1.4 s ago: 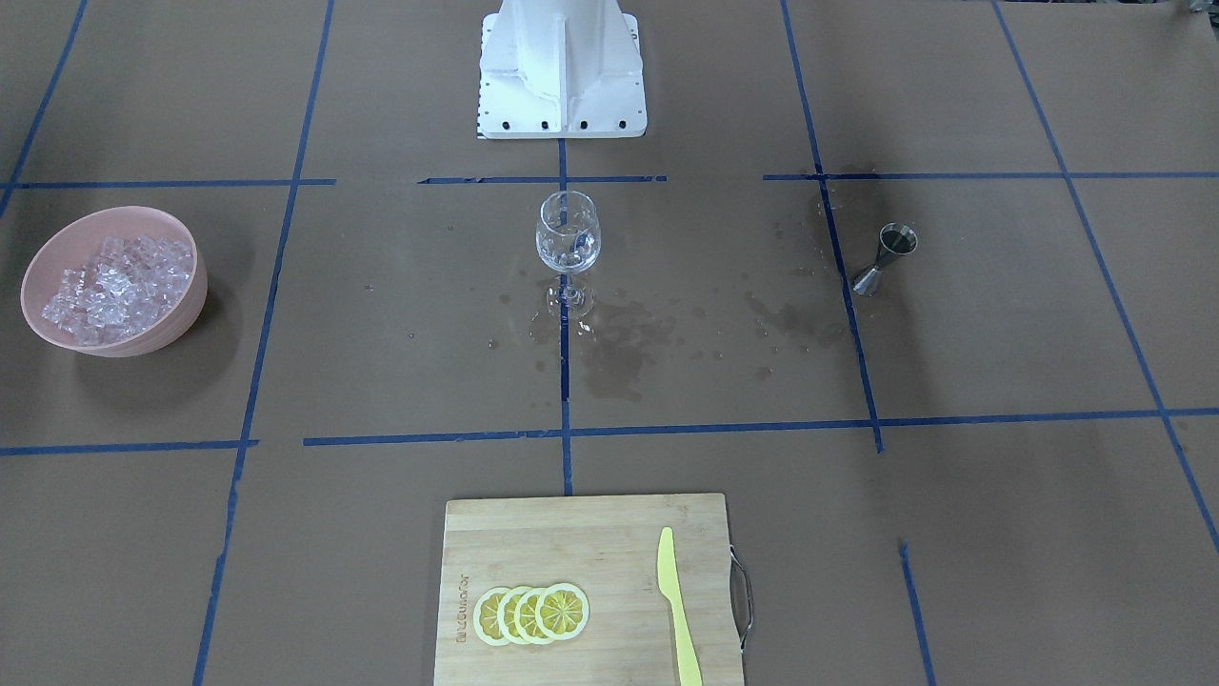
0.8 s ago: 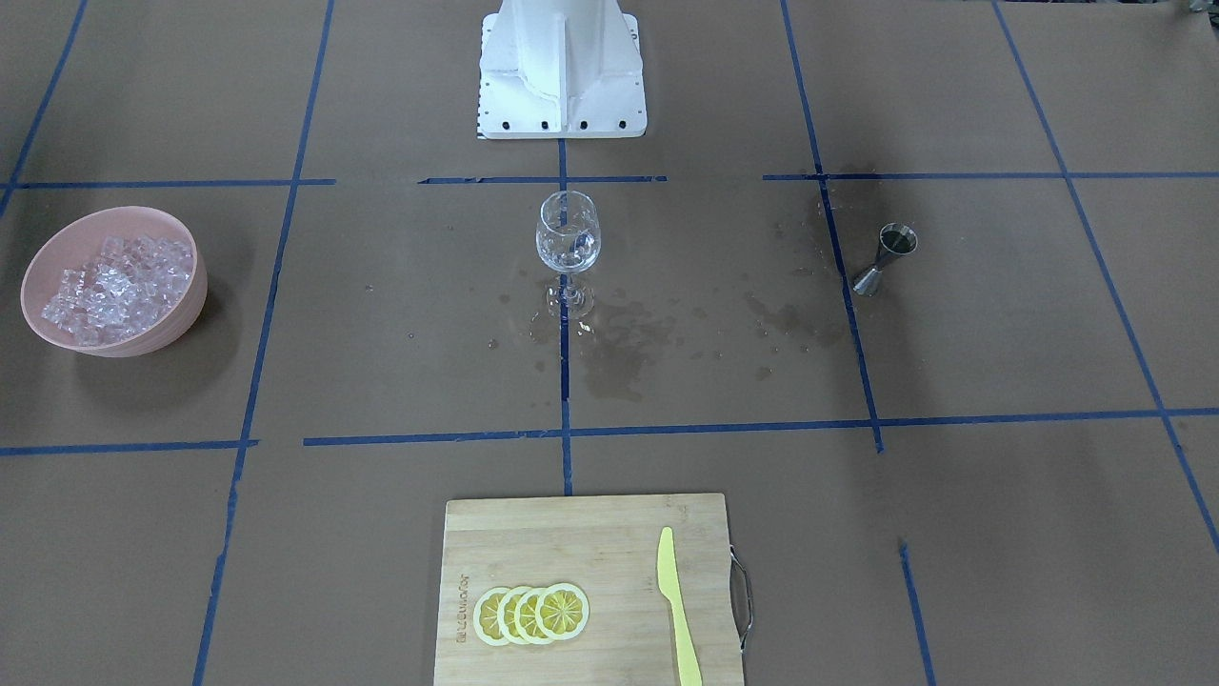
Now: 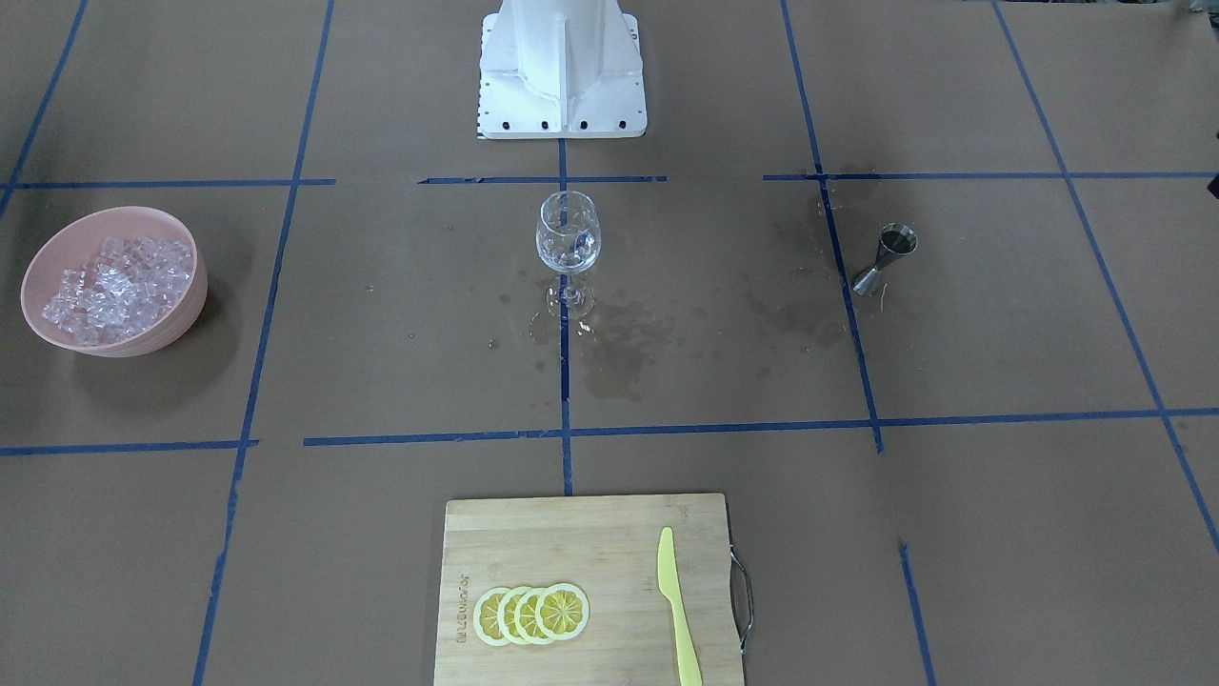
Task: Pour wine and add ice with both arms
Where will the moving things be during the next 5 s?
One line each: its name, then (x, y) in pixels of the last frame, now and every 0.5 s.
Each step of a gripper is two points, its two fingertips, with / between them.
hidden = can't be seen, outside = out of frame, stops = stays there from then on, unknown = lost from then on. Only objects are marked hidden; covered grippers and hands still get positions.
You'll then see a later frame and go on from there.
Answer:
robot's left gripper: outside/(1216, 194) (1142, 181)/(1063, 174) (1040, 167)/(971, 159) (964, 163)/(900, 162) (937, 163)/(877, 166) (919, 164)/(860, 171) (915, 199)/(855, 206) (896, 226)/(838, 234) (901, 243)/(842, 252) (905, 263)/(846, 274) (907, 270)/(852, 282)

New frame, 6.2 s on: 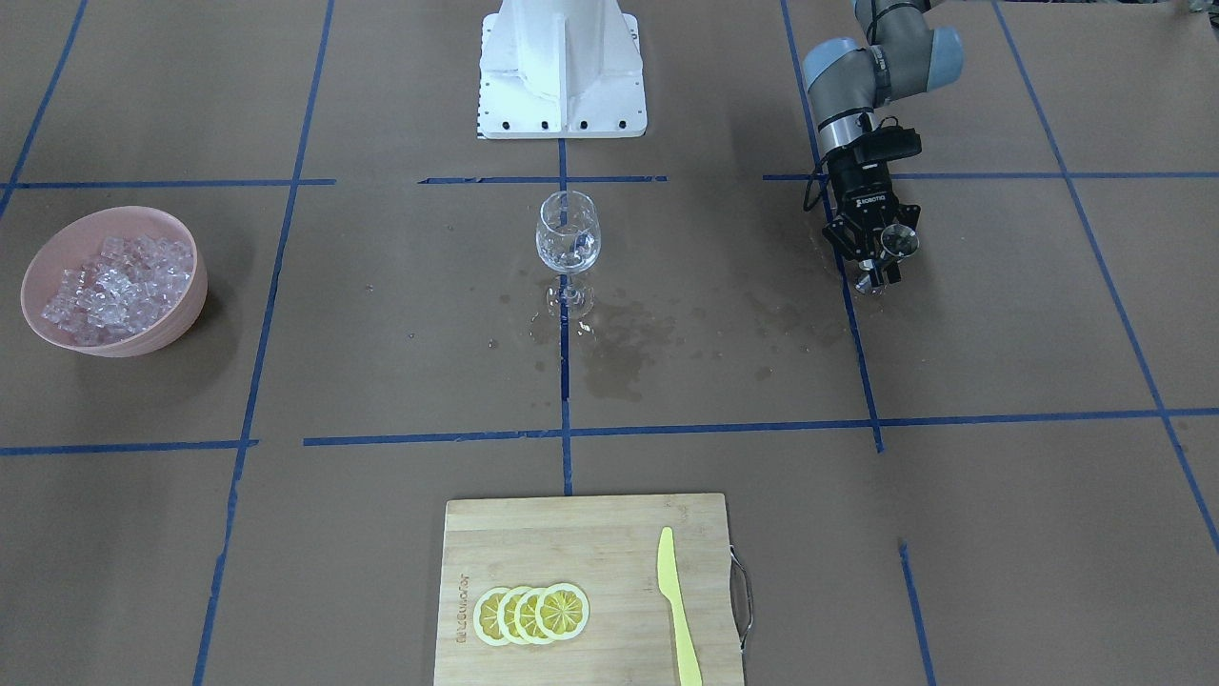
steel jigger: (884, 259) (879, 250) (877, 242) (878, 236) (857, 228) (824, 218) (791, 208) (743, 199) (687, 191) (650, 183) (630, 182)
robot's left gripper: (895, 284)/(880, 288) (891, 277)/(877, 280) (883, 270)/(869, 272) (883, 267)/(868, 268) (894, 260)/(877, 260) (871, 258)/(853, 258) (808, 247)/(788, 246) (753, 240)/(733, 239) (691, 227)/(672, 226) (649, 215)/(632, 214) (638, 217)/(622, 218)
robot's right gripper: outside outside outside (22, 265)/outside (50, 265)/outside (53, 265)/outside (55, 264)/outside (62, 263)/outside stops

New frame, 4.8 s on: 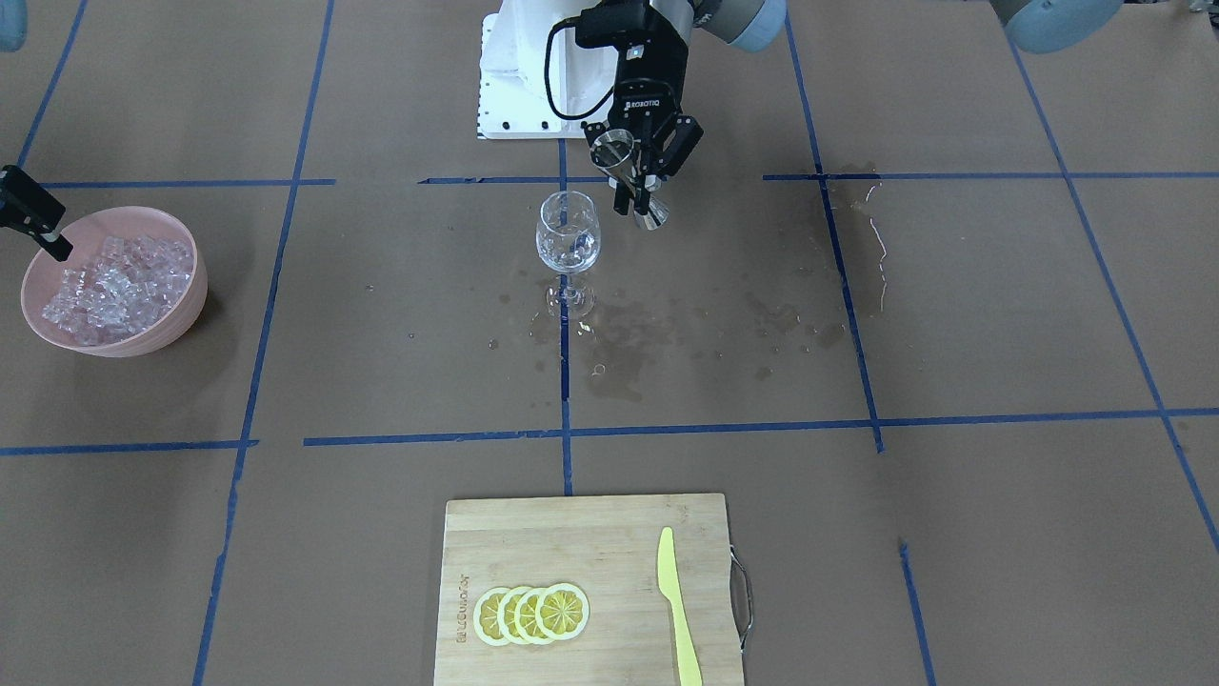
steel jigger: (630, 179) (629, 185) (627, 191) (630, 198) (635, 203) (635, 205) (636, 207) (634, 206) (631, 202) (629, 198) (640, 193)
robot's left gripper: (639, 215)/(623, 215) (638, 220)/(623, 221) (637, 225)/(625, 227) (641, 230)/(631, 234) (647, 234)/(640, 238) (650, 233)/(645, 239) (647, 236)/(643, 241) (639, 237)/(636, 242) (637, 235)/(634, 241) (637, 229)/(630, 234) (644, 225)/(632, 229)

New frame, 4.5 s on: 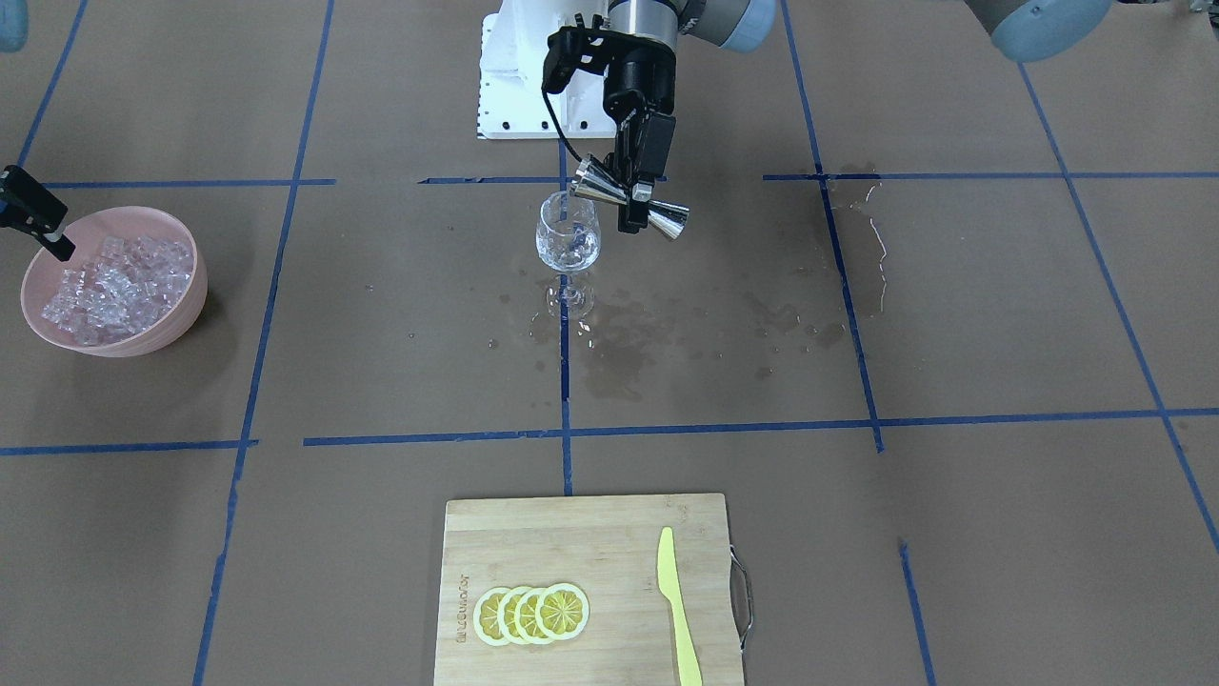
steel jigger: (629, 198) (640, 194) (651, 189) (662, 189) (673, 194) (685, 197) (690, 198) (697, 199) stops
robot's left gripper: (637, 229)/(630, 234) (644, 225)/(632, 229) (660, 226)/(643, 228) (666, 229)/(647, 227) (680, 233)/(661, 231) (691, 237)/(672, 234) (697, 238)/(678, 236) (701, 240)/(682, 237) (710, 242)/(691, 239) stops
robot's right gripper: (68, 262)/outside (69, 263)/outside (70, 264)/outside (94, 268)/(14, 276) (115, 266)/(36, 272) (130, 271)/(53, 276) (144, 277)/(71, 282) (154, 282)/(88, 287) (151, 286)/(100, 290) stops

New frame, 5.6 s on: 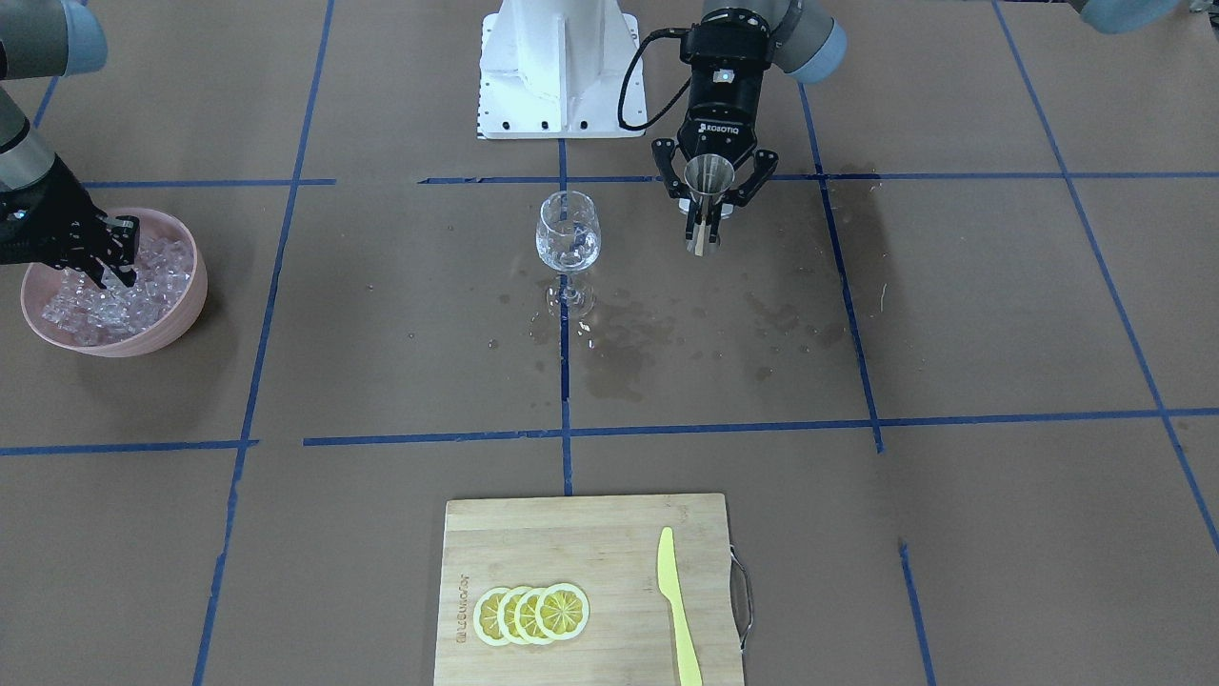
steel jigger: (705, 202) (749, 209) (794, 216) (838, 222) (861, 233) (882, 244) (901, 253) (898, 252) stops
clear ice cube: (114, 280) (98, 274) (82, 268) (66, 262) (65, 257) (66, 253) (67, 249) (69, 245) (70, 241) (84, 236) (99, 231)
robot's left gripper: (711, 242)/(693, 240) (718, 245)/(700, 243) (760, 254)/(742, 251) (837, 256)/(820, 254) (879, 273)/(863, 272) (901, 286)/(885, 286) (902, 282)/(888, 281) (898, 277)/(884, 277) stops
robot's right gripper: (131, 288)/(110, 290) (111, 284)/(89, 286) (95, 278)/(73, 280) (84, 271)/(62, 273) (81, 270)/(58, 272) (83, 264)/(61, 268) (87, 260)/(65, 264) (88, 257)/(66, 261) (91, 251)/(68, 255) (99, 250)/(77, 254) (108, 244)/(86, 250)

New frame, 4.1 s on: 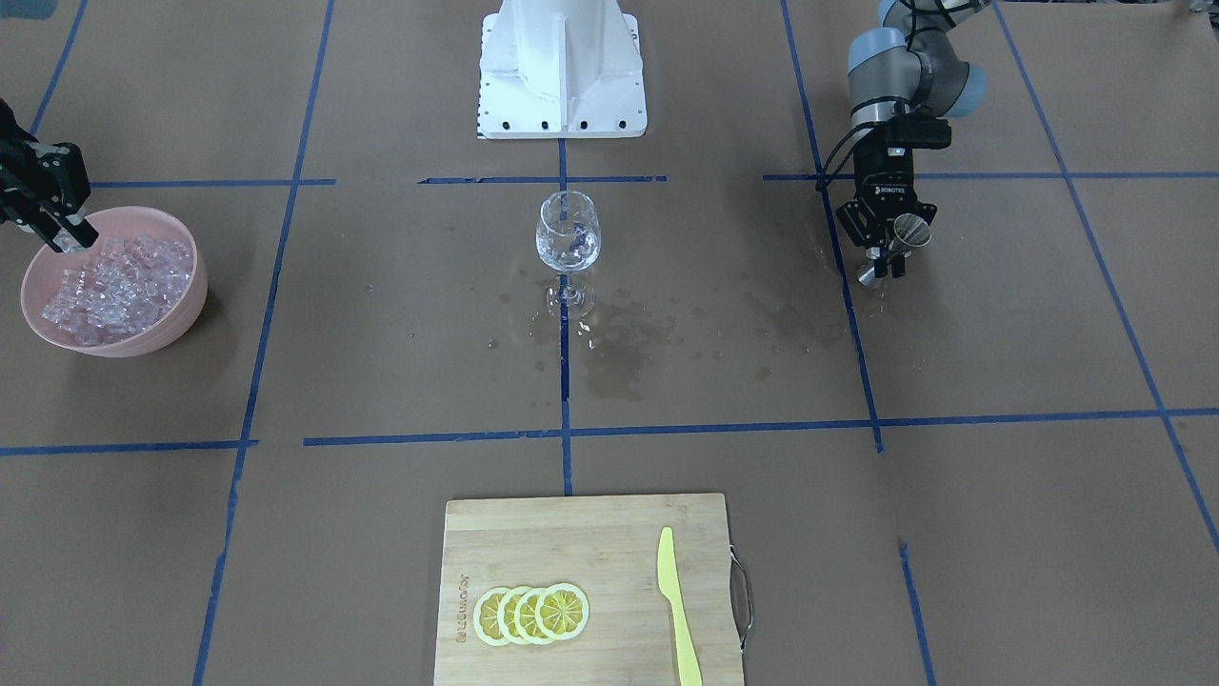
clear ice cube: (70, 240) (85, 235) (100, 231) (120, 225) (157, 217) (191, 208) (249, 197) (307, 187) (370, 180) (440, 177) (509, 174)
robot's left gripper: (897, 278)/(883, 278) (895, 279)/(881, 279) (895, 278)/(873, 278) (901, 276)/(865, 275) (911, 267)/(850, 265) (913, 262)/(852, 260) (905, 252)/(845, 248) (906, 228)/(845, 221) (904, 196)/(843, 190) (896, 154)/(835, 145) (896, 133)/(834, 125)
robot's right gripper: (91, 250)/(69, 254) (100, 250)/(78, 254) (111, 243)/(89, 248) (141, 234)/(120, 240) (178, 223)/(158, 230) (211, 213)/(191, 222) (289, 194)/(270, 204) (337, 182)/(319, 194) (390, 179)/(372, 191) (466, 180)/(447, 192) (530, 174)/(510, 185)

